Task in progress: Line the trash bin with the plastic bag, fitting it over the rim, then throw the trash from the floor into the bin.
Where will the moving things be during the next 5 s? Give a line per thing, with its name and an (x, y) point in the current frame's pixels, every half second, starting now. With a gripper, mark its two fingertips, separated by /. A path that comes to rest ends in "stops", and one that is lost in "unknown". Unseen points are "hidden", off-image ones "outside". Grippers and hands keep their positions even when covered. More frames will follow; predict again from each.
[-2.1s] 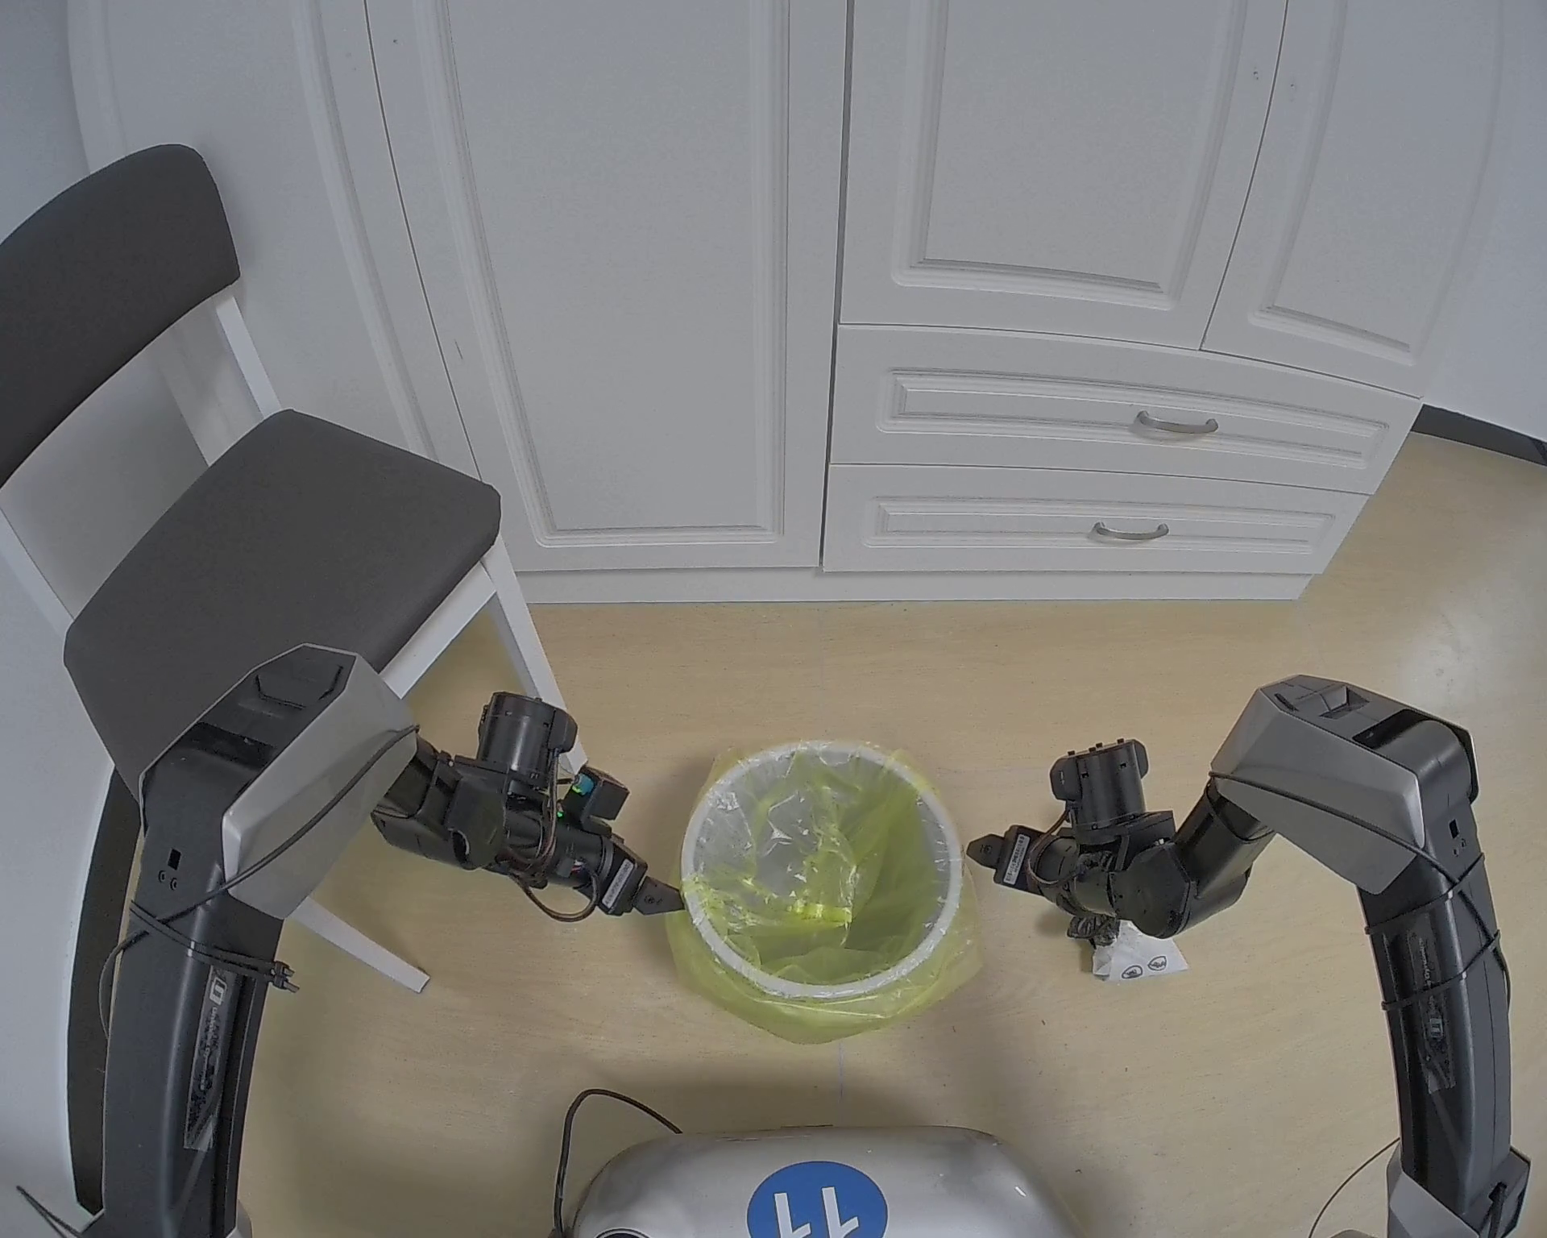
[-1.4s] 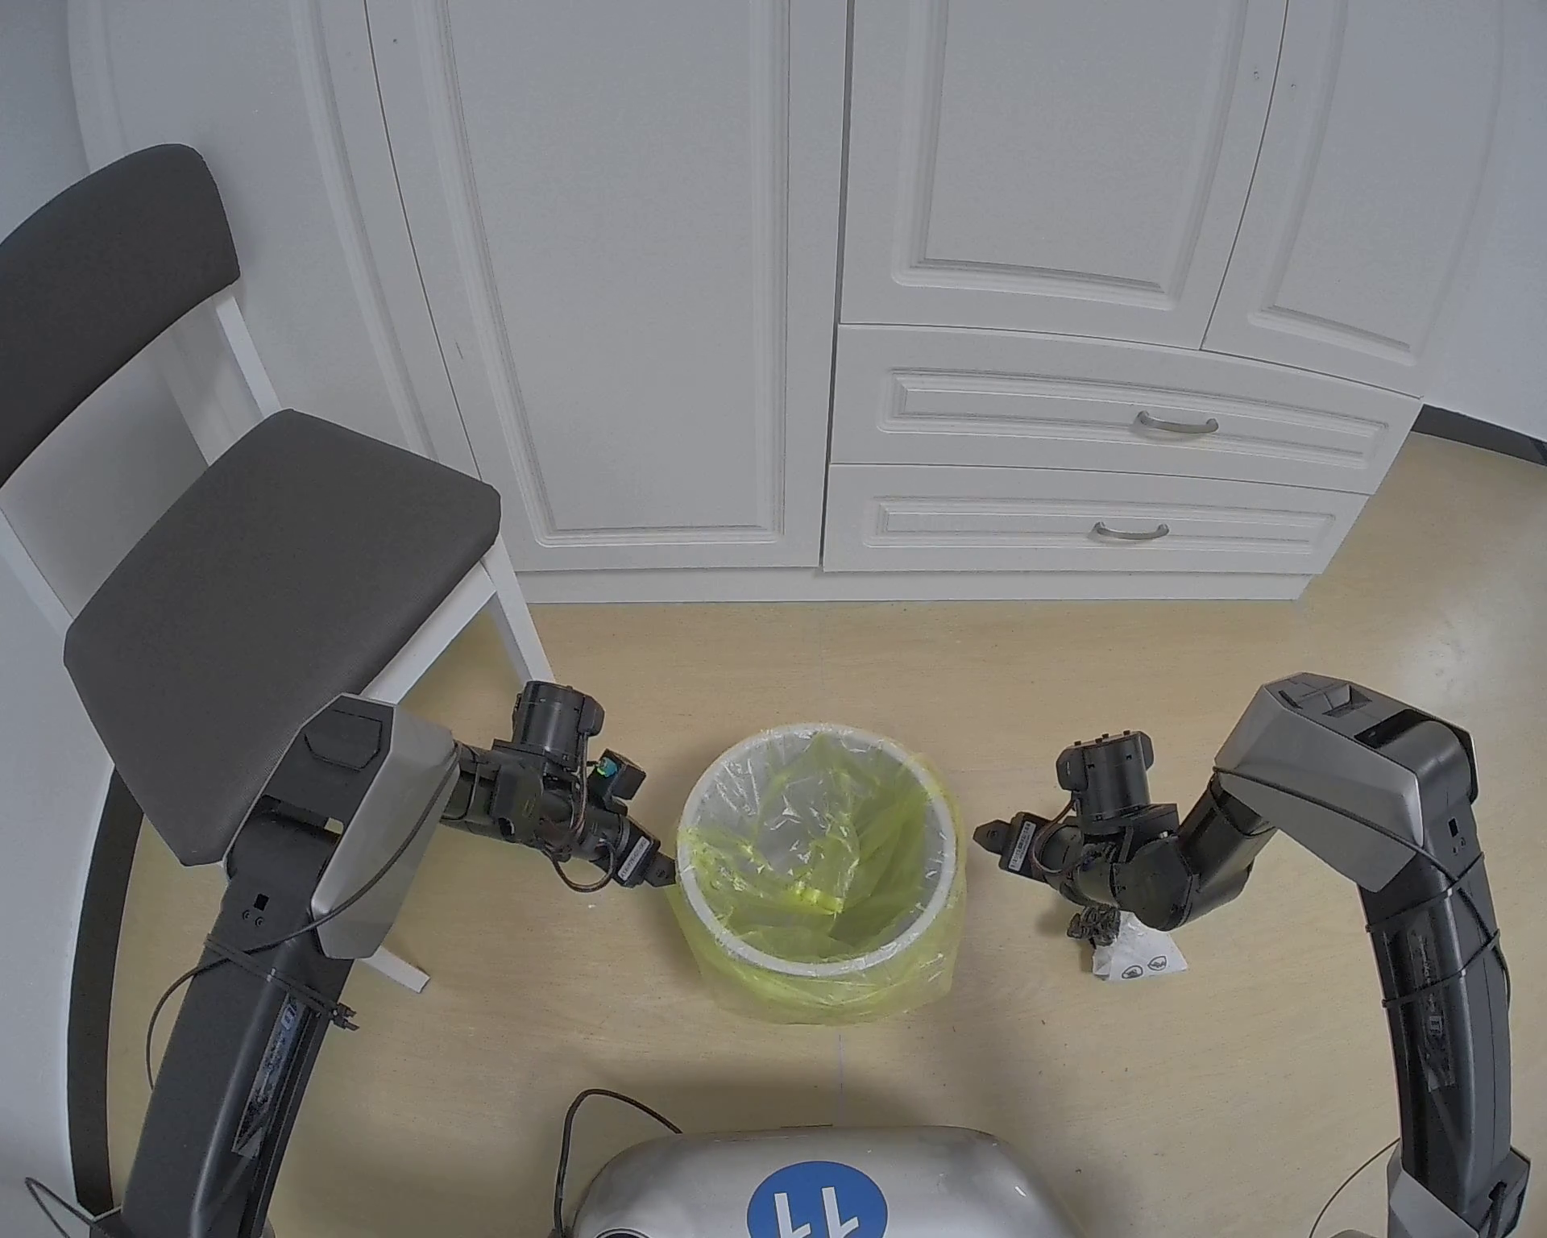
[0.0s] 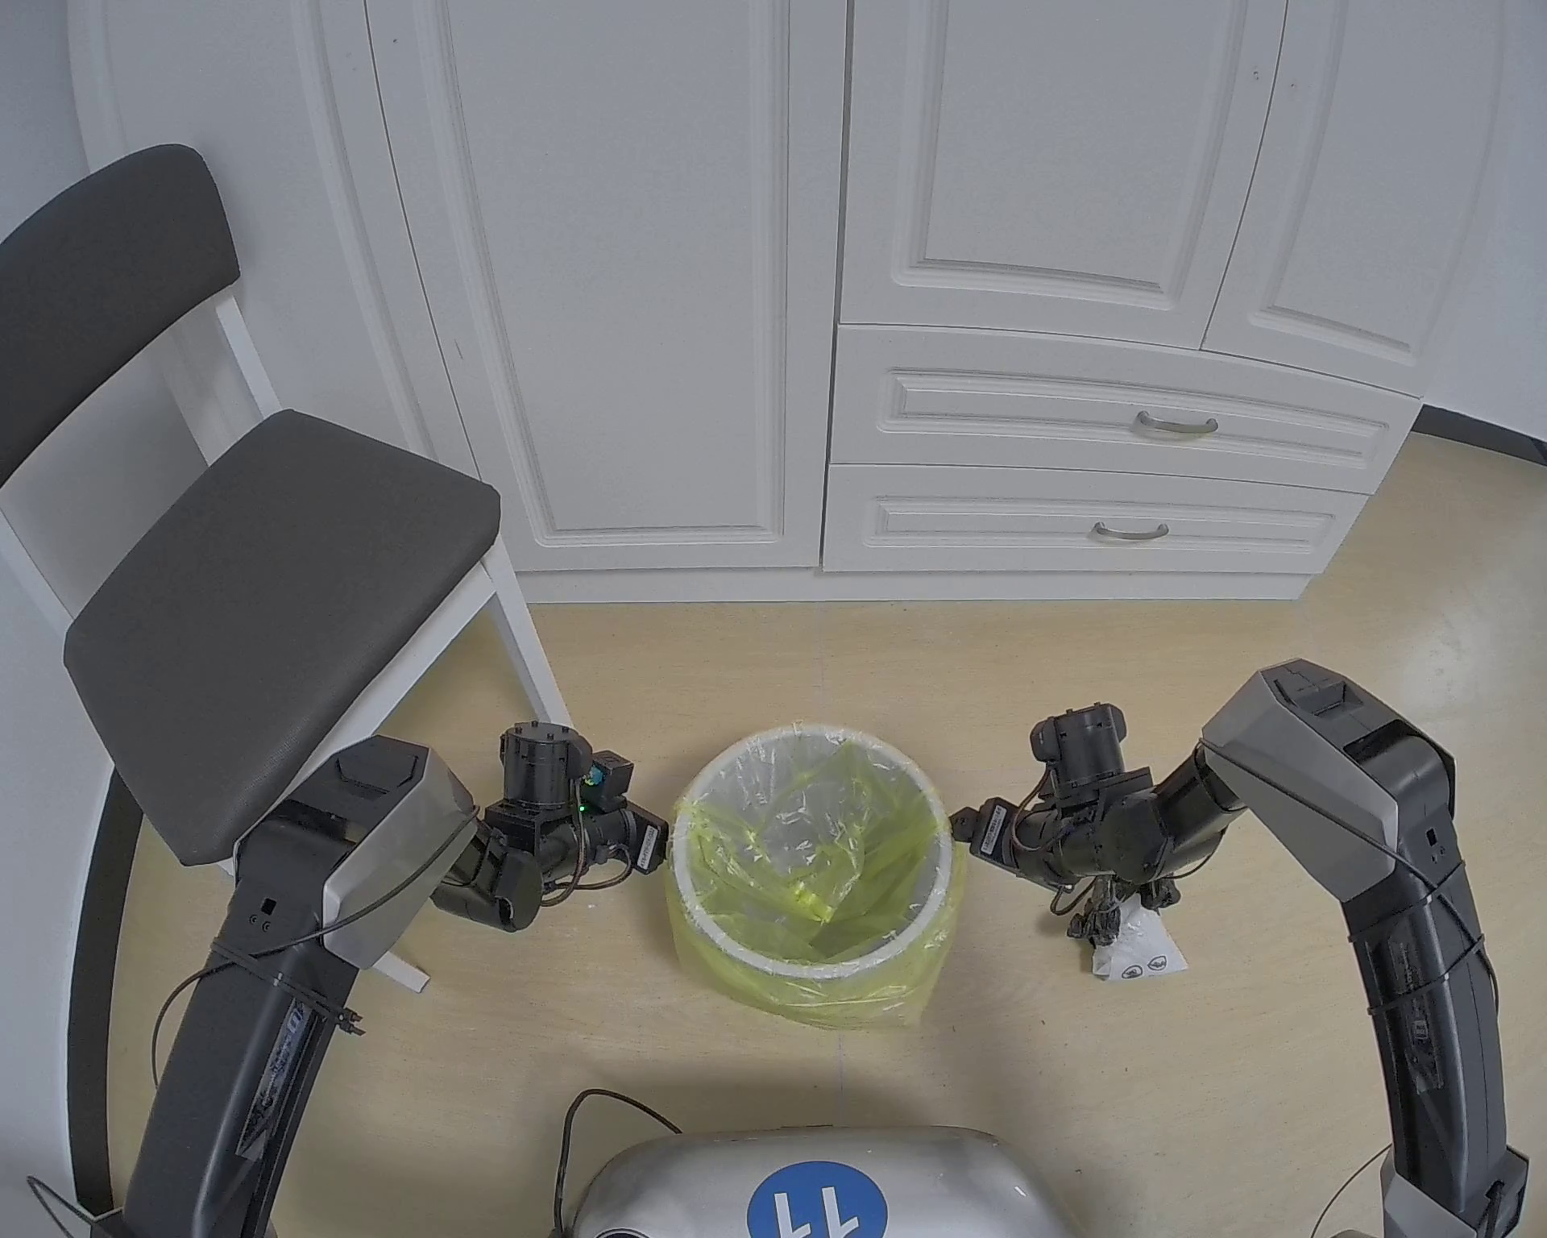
crumpled black wrapper with white label: (1129, 907) (1129, 907) (1129, 907) (1129, 907) (1129, 907) (1129, 907) (1129, 907) (1129, 907) (1129, 907) (1130, 911) (1123, 869)
robot's left gripper: (624, 781)/(702, 823) (618, 768)/(697, 809) (619, 757)/(698, 798) (600, 763)/(682, 805) (551, 711)/(634, 771) (576, 674)/(666, 737) (599, 644)/(696, 712) (601, 648)/(696, 722) (611, 607)/(718, 688) (545, 487)/(674, 571) (471, 413)/(608, 479)
robot's right gripper: (940, 838)/(1018, 873) (933, 829)/(1017, 857) (945, 870)/(1030, 889) (948, 839)/(1030, 867) (953, 833)/(1035, 863) (994, 793)/(1078, 810) (1072, 774)/(1152, 775) (1099, 822)/(1174, 826) (1096, 852)/(1171, 860) (1109, 866)/(1153, 870) (1129, 840)/(1134, 841)

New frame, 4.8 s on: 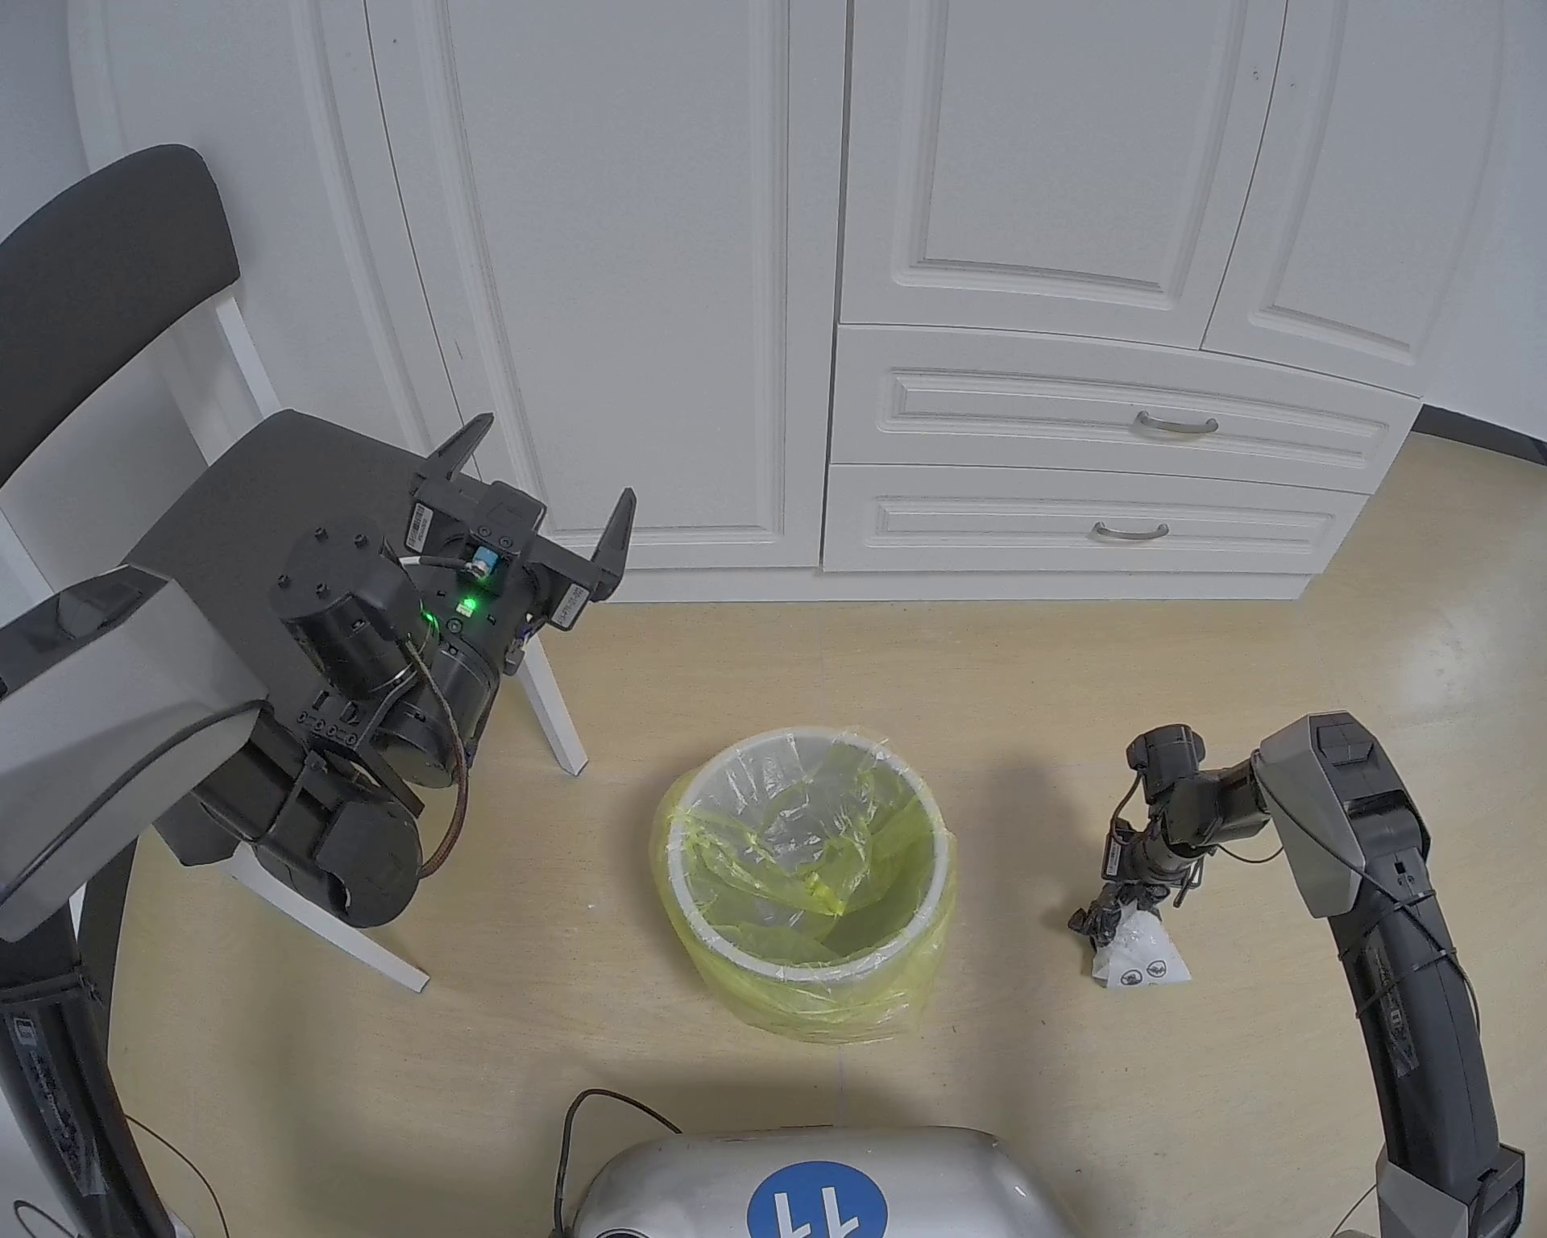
crumpled black wrapper with white label: (1131, 916) (1114, 791) (1097, 646) (1034, 566) (1064, 554) (1095, 542) (1028, 673) (904, 722) (833, 746) (823, 789) (811, 837)
robot's left gripper: (487, 425)/(621, 495) (457, 398)/(596, 461) (397, 358)/(535, 408) (332, 316)/(469, 353) (285, 316)/(426, 335) (264, 369)/(407, 371) (205, 443)/(354, 439) (156, 434)/(312, 425) (134, 396)/(296, 388) (137, 386)/(300, 376) (133, 384)/(295, 373)
robot's right gripper: (1134, 878)/(1139, 878) (1123, 765)/(1128, 766) (1100, 625)/(1107, 624) (1045, 550)/(1053, 551) (1009, 550)/(1018, 550) (1128, 514)/(1137, 515) (1092, 637)/(1100, 638) (932, 649)/(939, 655) (830, 747)/(836, 751) (850, 787)/(855, 791) (832, 802)/(838, 803)

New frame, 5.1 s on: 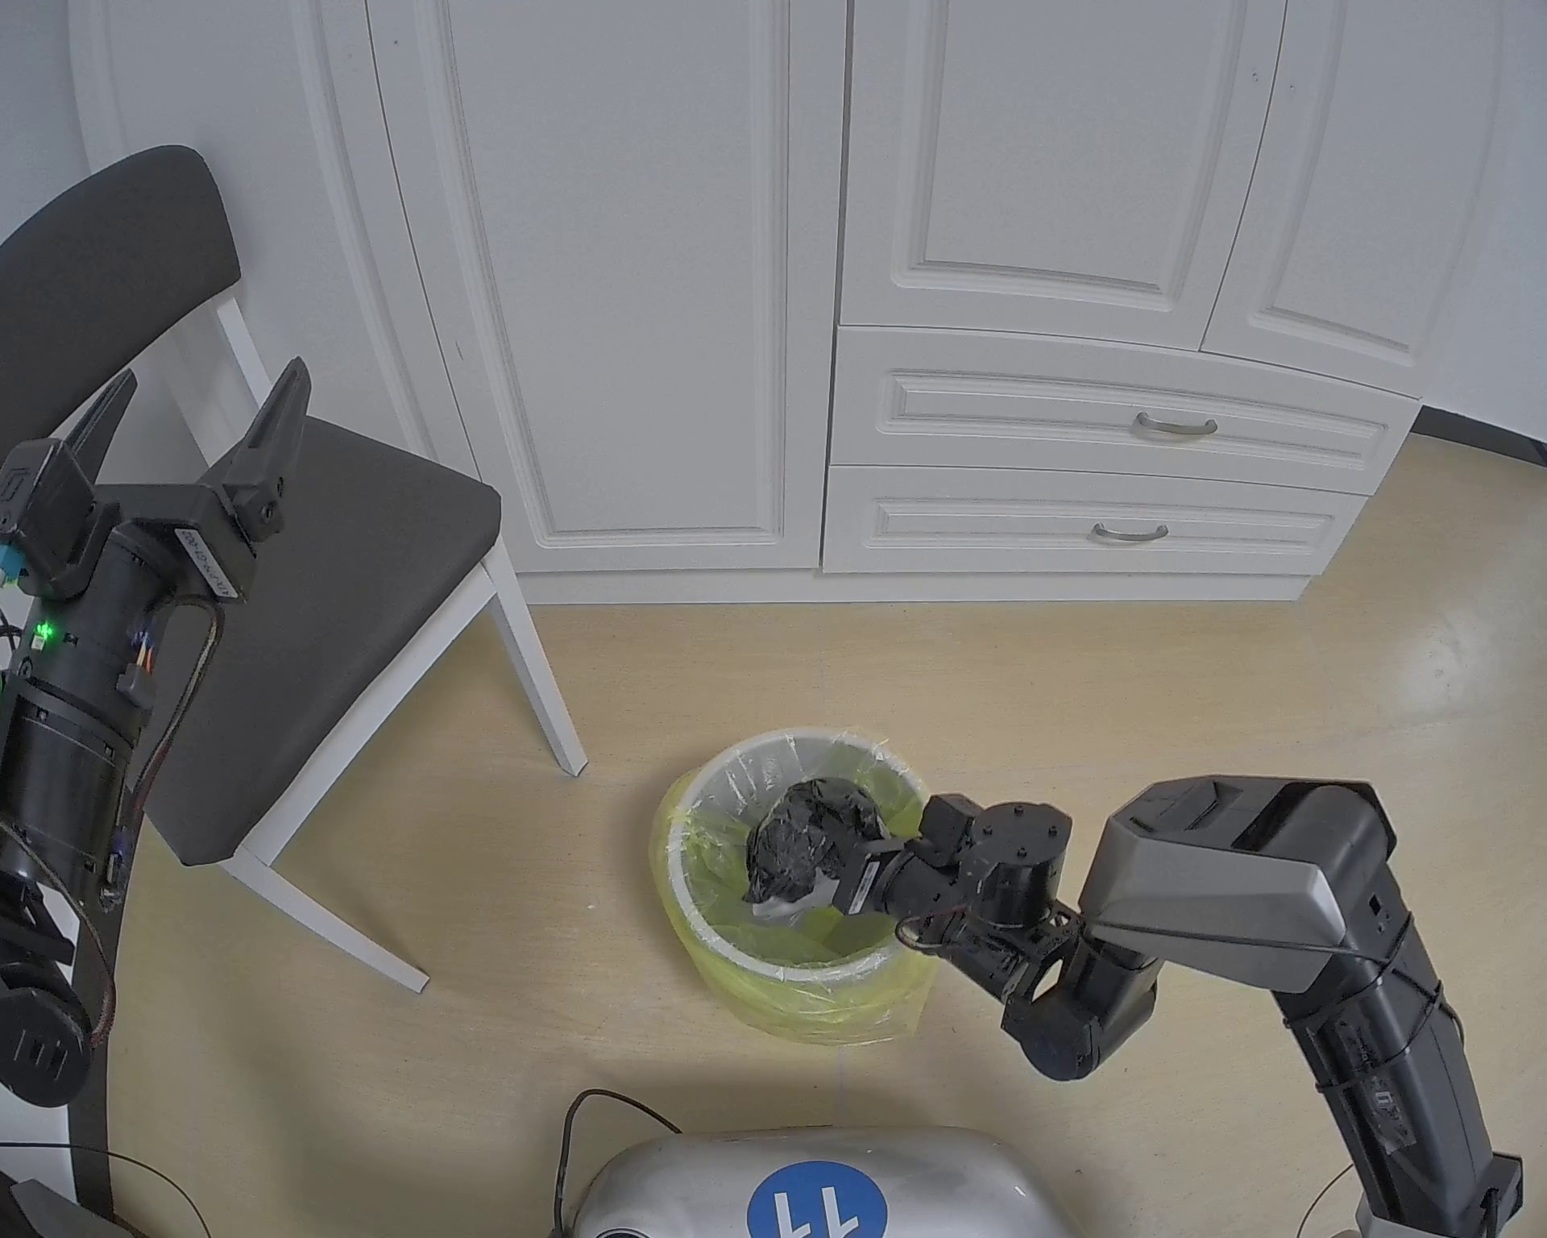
crumpled black wrapper with white label: (807, 849) (807, 895) (805, 887) (798, 880) (788, 884) stops
robot's left gripper: (131, 383)/(294, 372) (126, 381)/(288, 370) (127, 383)/(290, 377) (128, 384)/(292, 379) (131, 388)/(295, 384) (133, 390)/(297, 388) (133, 394)/(296, 391) (147, 423)/(312, 436) (146, 505)/(307, 550) (119, 497)/(277, 535) (23, 500)/(168, 505)
robot's right gripper: (828, 820)/(834, 819) (825, 870)/(831, 869) (827, 863)/(834, 863) (824, 847)/(830, 848) (781, 836)/(867, 845) (783, 823)/(870, 832) (800, 807)/(892, 812) (935, 770)/(1034, 756) (1074, 654)/(1178, 636) (1203, 574)/(1315, 550) (1331, 565)/(1437, 556)

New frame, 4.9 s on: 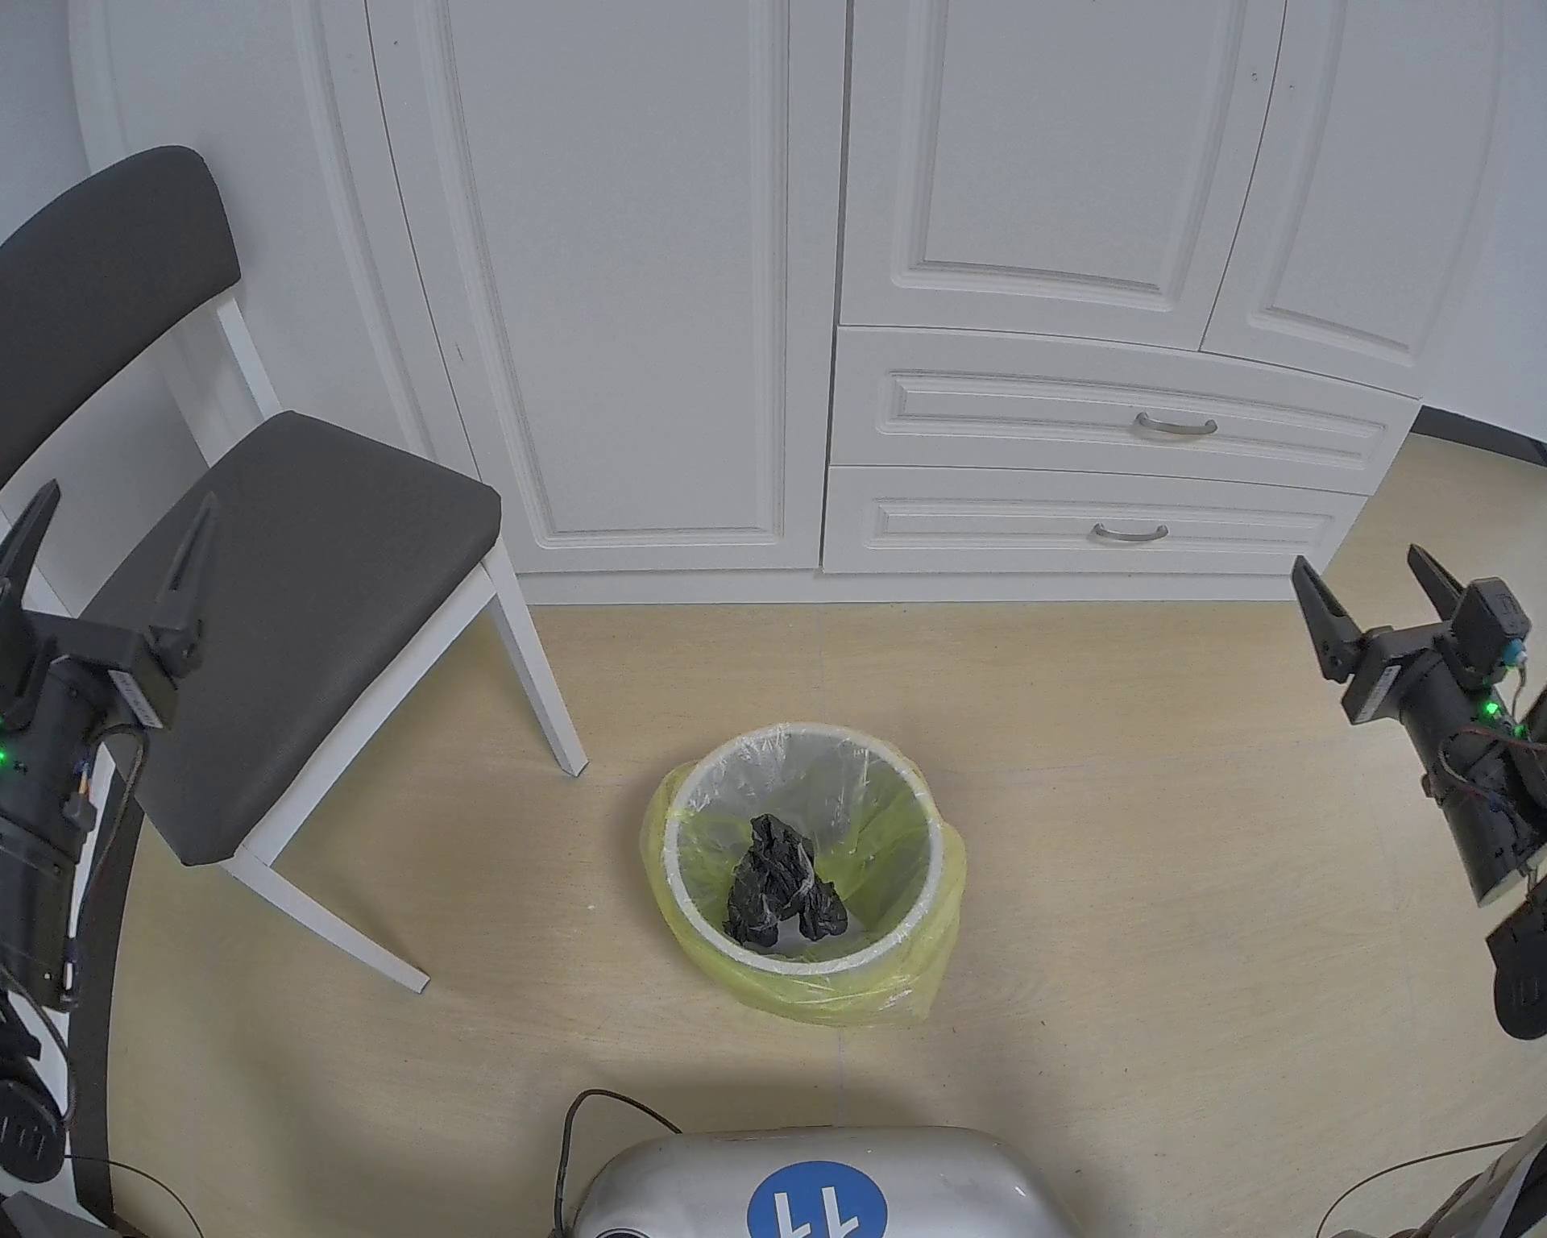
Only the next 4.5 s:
robot's left gripper: (55, 494)/(207, 507) outside/(51, 558) outside outside outside outside outside/(17, 972) (17, 1015)/(127, 1056) (70, 1043)/(184, 1101) (72, 1043)/(186, 1103)
robot's right gripper: (1301, 567)/(1409, 555) (1435, 603)/(1528, 589) outside outside outside outside outside outside (1499, 996)/outside (1459, 1033)/(1542, 983)

